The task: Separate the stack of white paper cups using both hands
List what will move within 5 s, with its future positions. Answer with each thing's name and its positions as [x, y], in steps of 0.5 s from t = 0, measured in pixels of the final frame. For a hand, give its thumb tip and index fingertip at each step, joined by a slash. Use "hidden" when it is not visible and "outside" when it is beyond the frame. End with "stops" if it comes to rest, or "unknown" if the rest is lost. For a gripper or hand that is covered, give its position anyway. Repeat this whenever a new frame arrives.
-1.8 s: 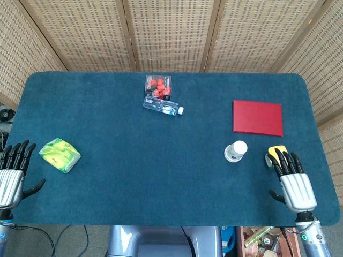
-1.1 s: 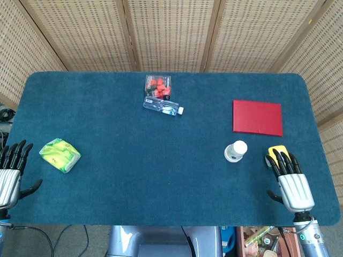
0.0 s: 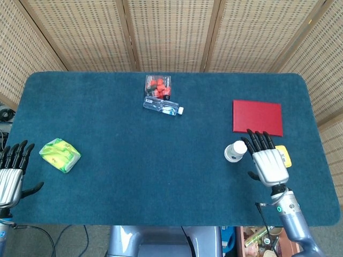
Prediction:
stack of white paper cups: [235, 152] [235, 152] [235, 152] [235, 152] [235, 152] [220, 149] [202, 147] [177, 147] [163, 145] [160, 142] [155, 138]
single white paper cup: [234, 153] [234, 153] [234, 153] [234, 153] [233, 152] [218, 149] [199, 147] [173, 148] [159, 146] [156, 143] [151, 139]
left robot hand: [43, 183]/[34, 143] [43, 182]/[35, 143] [43, 182]/[35, 143] [44, 182]/[36, 144] [45, 182]/[37, 144] [46, 182]/[37, 144] [46, 181]/[38, 143] [47, 181]/[38, 143] [53, 179]/[43, 141] [74, 174]/[59, 137] [95, 169]/[87, 137]
right robot hand: [248, 172]/[242, 138] [243, 165]/[237, 135] [240, 162]/[236, 134] [238, 160]/[235, 135] [236, 160]/[234, 139] [221, 157]/[221, 138] [203, 156]/[205, 137] [177, 156]/[182, 137] [164, 154]/[168, 135] [161, 152]/[165, 133] [156, 147]/[160, 128]

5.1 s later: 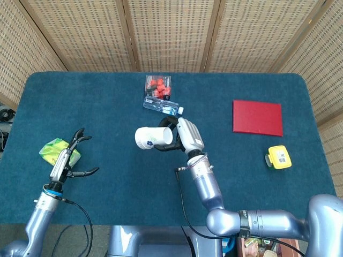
stack of white paper cups: [153, 137] [155, 135] [155, 134] [153, 137] [155, 137] [155, 138] [155, 139] [156, 139] [158, 139] [167, 135] [185, 134]
single white paper cup: [150, 138] [151, 135] [152, 135] [149, 137] [151, 138] [151, 138] [151, 139] [152, 140] [149, 141] [135, 143] [124, 140]
left robot hand: [99, 168]/[92, 137] [112, 162]/[107, 140] [122, 157]/[117, 142] [131, 155]/[125, 143] [135, 148]/[132, 142] [139, 149]/[137, 143] [144, 150]/[140, 142] [146, 150]/[141, 142] [144, 150]/[140, 143] [136, 148]/[131, 144] [129, 145]/[123, 145]
right robot hand: [154, 146]/[159, 127] [155, 144]/[160, 125] [156, 143]/[160, 125] [154, 145]/[158, 126] [156, 146]/[160, 127] [156, 146]/[160, 128] [156, 148]/[160, 129] [157, 148]/[160, 130] [159, 148]/[162, 129] [167, 144]/[171, 126] [184, 143]/[188, 125]

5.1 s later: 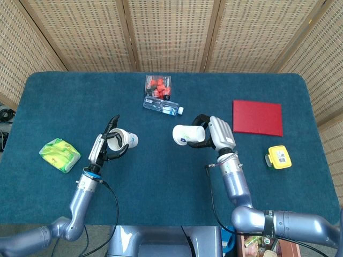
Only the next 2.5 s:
stack of white paper cups: [189, 134] [219, 142] [229, 147] [231, 149] [229, 149] [228, 149]
single white paper cup: [122, 140] [118, 141] [125, 144] [128, 139] [126, 134] [126, 133]
left robot hand: [128, 145]/[121, 146] [128, 149]/[122, 148] [133, 152]/[131, 147] [126, 155]/[125, 132] [100, 160]/[98, 124] [69, 174]/[66, 138]
right robot hand: [188, 143]/[192, 125] [218, 150]/[220, 133] [230, 156]/[231, 138] [238, 160]/[238, 135] [247, 161]/[246, 130] [265, 171]/[266, 137]

